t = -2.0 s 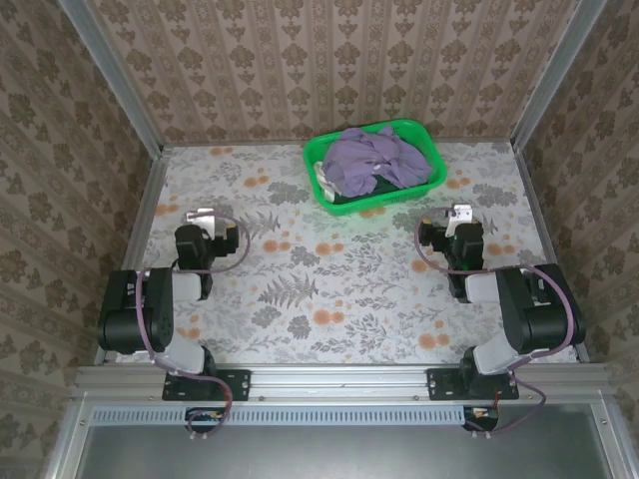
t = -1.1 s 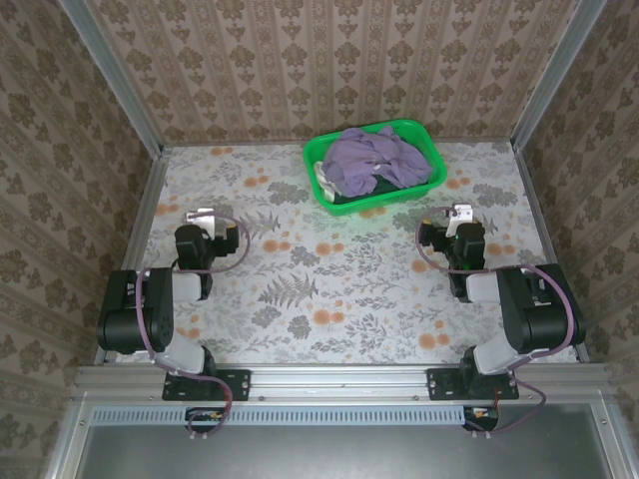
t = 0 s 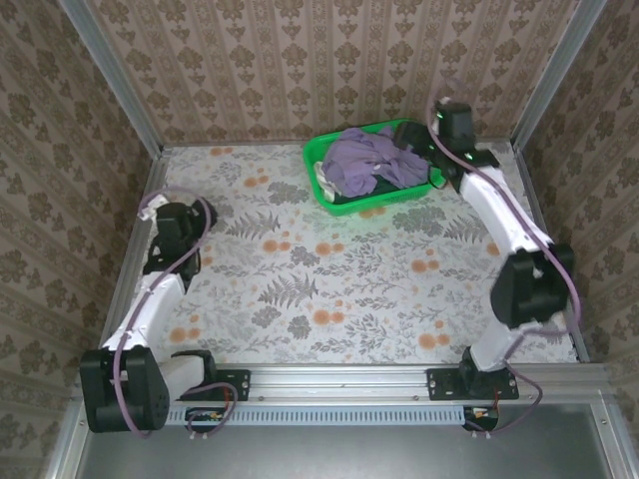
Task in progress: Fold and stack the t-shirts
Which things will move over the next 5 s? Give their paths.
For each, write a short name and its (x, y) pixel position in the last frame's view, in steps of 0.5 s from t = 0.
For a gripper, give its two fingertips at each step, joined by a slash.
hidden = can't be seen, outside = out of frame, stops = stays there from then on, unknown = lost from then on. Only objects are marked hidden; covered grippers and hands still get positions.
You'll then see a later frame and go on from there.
purple t-shirt: (373, 161) (373, 161) (370, 163) (398, 146) (391, 177) (347, 191) (319, 232) (306, 261) stops
green plastic basket: (374, 166) (374, 166) (374, 166) (374, 166) (374, 166) (374, 166) (374, 166) (374, 166) (374, 166) (378, 166) (402, 169)
robot's left gripper: (172, 230)/(199, 206) (234, 236)/(268, 228) (234, 239)/(269, 234) (239, 213)/(275, 215) (218, 209)/(257, 208) (213, 213)/(252, 210) (200, 219)/(241, 214) (212, 220)/(252, 217) (272, 199)/(302, 193) (300, 181)/(313, 173) (338, 183)/(341, 181)
robot's right gripper: (402, 133)/(434, 144) (359, 152)/(376, 156) (369, 163)/(370, 163) (419, 104)/(420, 104) (409, 89)/(410, 89) (380, 95)/(381, 95) (300, 187)/(311, 182) (361, 148)/(394, 141) (453, 220)/(486, 231) (436, 251)/(459, 267) (449, 231)/(468, 251)

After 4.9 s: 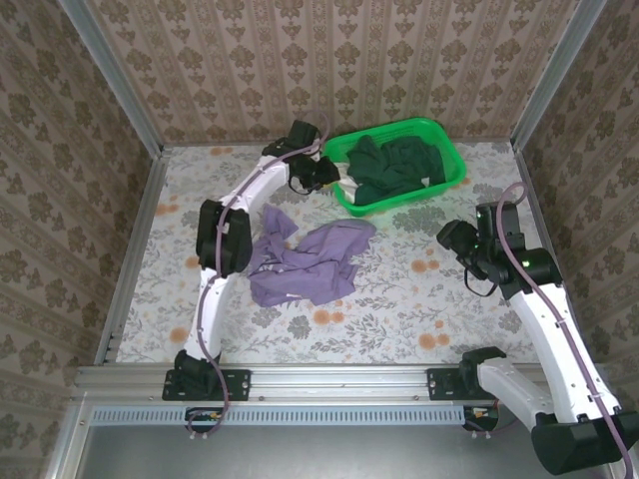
green plastic basket: (394, 166) (431, 178) (445, 176) (445, 176) (445, 165) (449, 158) (450, 157) (450, 157) (453, 156) (468, 155) (477, 152)
robot's left gripper: (333, 183)/(337, 181) (367, 179)/(369, 178) (370, 175)/(389, 165) (303, 161)/(336, 152) (215, 241)/(247, 225) (218, 251)/(249, 234) (221, 247)/(252, 231) (226, 244)/(258, 230) (226, 248)/(258, 234) (229, 251)/(261, 238) (234, 247)/(267, 235)
robot's right gripper: (446, 236)/(466, 254) (453, 228)/(468, 248) (447, 253)/(461, 275) (438, 221)/(445, 244) (432, 200)/(435, 217) (451, 194)/(453, 214) (445, 178)/(448, 200) (441, 179)/(443, 200) (448, 184)/(449, 187) (462, 183)/(462, 187) (471, 179)/(471, 183)

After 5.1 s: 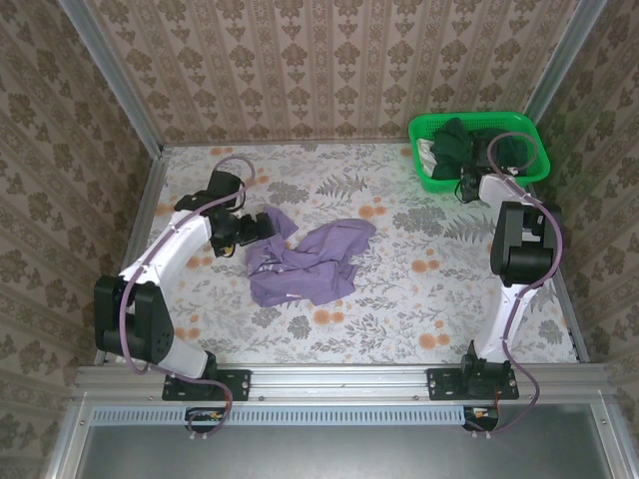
purple t-shirt: (306, 261) (306, 261) (305, 261) (305, 262) (305, 262) (304, 237) (304, 202) (343, 135) (291, 244) (288, 251) (288, 251)
robot's left gripper: (235, 247)/(267, 235) (229, 261)/(260, 251) (245, 289)/(259, 281) (250, 307)/(266, 294) (253, 306)/(259, 302) (259, 264)/(259, 264) (258, 154)/(258, 154) (277, 61)/(277, 61) (172, 237)/(183, 217) (221, 227)/(245, 212) (234, 232)/(261, 220)
robot's right gripper: (471, 178)/(471, 184) (478, 154)/(484, 177) (369, 234)/(387, 242) (358, 274)/(370, 278) (345, 284)/(357, 287) (352, 273)/(352, 273) (395, 195)/(396, 195) (395, 127)/(396, 127) (319, 276)/(336, 270) (361, 231)/(381, 235) (373, 239)/(391, 243)

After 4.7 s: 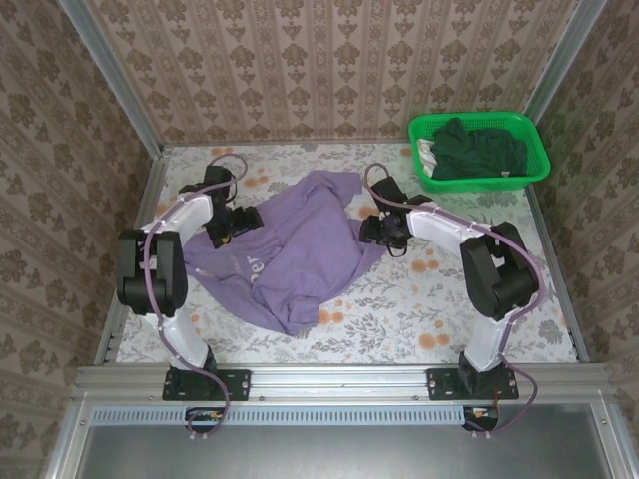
robot's left gripper: (230, 241)/(256, 228) (245, 232)/(272, 223) (258, 232)/(268, 230) (258, 225)/(258, 225) (215, 164)/(215, 164) (190, 154)/(197, 147) (198, 179)/(219, 163) (226, 271)/(249, 259) (217, 275)/(239, 262) (211, 278)/(232, 266) (207, 274)/(227, 263)
robot's right gripper: (367, 238)/(387, 242) (380, 243)/(391, 246) (390, 245)/(393, 246) (393, 246)/(393, 247) (406, 264)/(407, 265) (423, 290)/(423, 291) (417, 250)/(430, 261) (380, 199)/(391, 202) (377, 197)/(386, 199) stops

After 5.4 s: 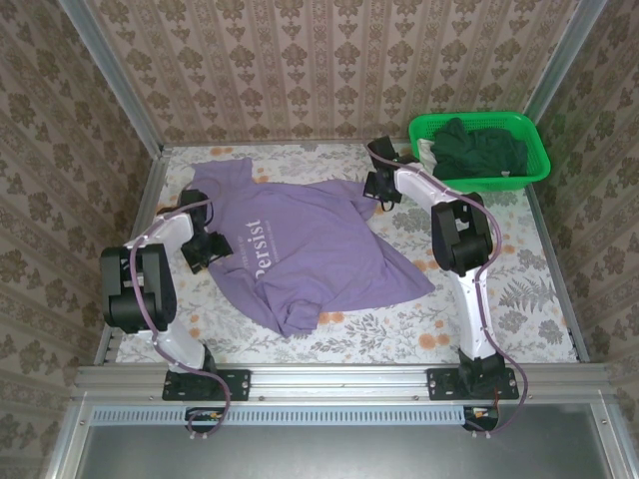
robot's left gripper: (205, 268)/(224, 257) (202, 261)/(221, 252) (198, 255)/(223, 243) (198, 257)/(226, 240) (209, 267)/(233, 247) (235, 288)/(255, 274) (239, 288)/(250, 280) (226, 288)/(226, 288) (196, 314)/(203, 308) (203, 249)/(215, 239) (218, 223)/(227, 217)
robot's right gripper: (379, 195)/(380, 195) (378, 145)/(380, 146) (406, 137)/(419, 145) (447, 128)/(465, 136) (438, 193)/(458, 199) (413, 288)/(425, 294) (410, 281)/(422, 288) (416, 288)/(423, 293) (429, 312)/(432, 315) (401, 240)/(407, 243) (362, 185)/(365, 185)

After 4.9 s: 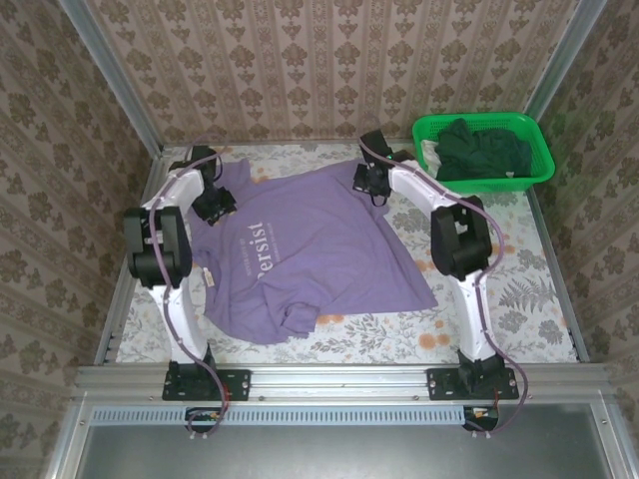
purple t-shirt: (297, 246) (297, 239) stops
robot's left gripper: (219, 221)/(228, 215) (215, 206)/(224, 201) (219, 182)/(232, 173) (196, 169)/(226, 149) (226, 282)/(255, 272) (239, 340)/(265, 331) (250, 329)/(262, 325) (254, 326)/(255, 326) (280, 300)/(280, 300) (294, 287)/(321, 296) (248, 339)/(265, 334)
robot's right gripper: (365, 187)/(368, 187) (365, 176)/(367, 177) (371, 155)/(376, 158) (413, 95)/(433, 102) (421, 205)/(446, 210) (416, 311)/(435, 320) (405, 307)/(423, 315) (403, 306)/(421, 314) (403, 307)/(422, 314) (404, 302)/(423, 310) (409, 301)/(422, 307)

